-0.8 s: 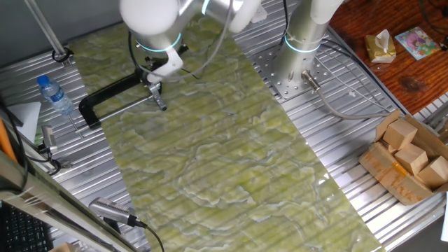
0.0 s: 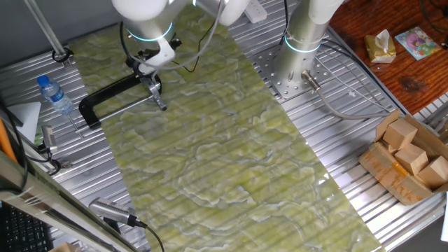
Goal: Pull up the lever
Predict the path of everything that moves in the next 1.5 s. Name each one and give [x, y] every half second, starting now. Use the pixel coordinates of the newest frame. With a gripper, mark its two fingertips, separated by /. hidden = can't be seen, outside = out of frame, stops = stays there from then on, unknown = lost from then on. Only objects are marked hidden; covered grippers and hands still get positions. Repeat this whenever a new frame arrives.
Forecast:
gripper: [167, 59]/[167, 59] [167, 69]/[167, 69] [173, 87]/[173, 87] [183, 104]/[183, 104]

